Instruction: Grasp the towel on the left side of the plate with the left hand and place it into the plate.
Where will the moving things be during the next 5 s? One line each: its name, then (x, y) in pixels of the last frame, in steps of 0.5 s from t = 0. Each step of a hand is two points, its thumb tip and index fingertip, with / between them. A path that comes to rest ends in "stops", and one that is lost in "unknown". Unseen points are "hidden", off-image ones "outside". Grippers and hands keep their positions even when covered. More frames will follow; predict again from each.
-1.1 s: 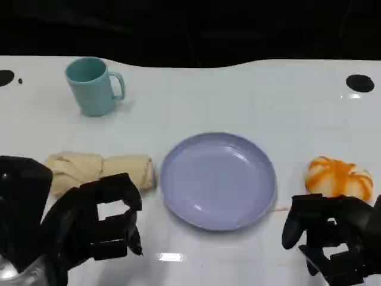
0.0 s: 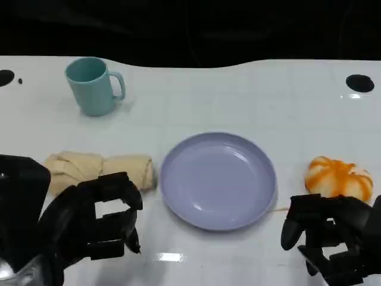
rolled beige towel: (99, 174) (99, 174) (99, 174) (99, 174) (96, 172) (93, 176) (97, 147) (155, 132) (205, 156) (208, 169) (210, 181)
left black robot hand: (138, 251)/(140, 209) (136, 216)/(147, 172) (130, 196)/(141, 147) (121, 187)/(128, 136) (110, 187)/(116, 153) (104, 191)/(117, 161) (108, 164)/(115, 127) (165, 155)/(175, 113) (215, 178)/(226, 135) (213, 175)/(230, 124) (211, 173)/(234, 113)
right black robot hand: (298, 247)/(286, 248) (295, 248)/(283, 249) (294, 248)/(281, 250) (293, 248)/(280, 249) (292, 246)/(280, 248) (292, 246)/(280, 248) (291, 245)/(279, 247) (291, 245)/(279, 247) (291, 246)/(279, 249) (291, 248)/(280, 250) (292, 249)/(280, 251)

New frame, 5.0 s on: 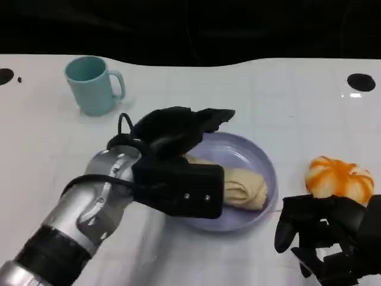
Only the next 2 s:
left black robot hand: (211, 173)/(234, 113) (183, 201)/(202, 152) (154, 229)/(171, 191) (148, 239)/(155, 197) (142, 248)/(139, 202)

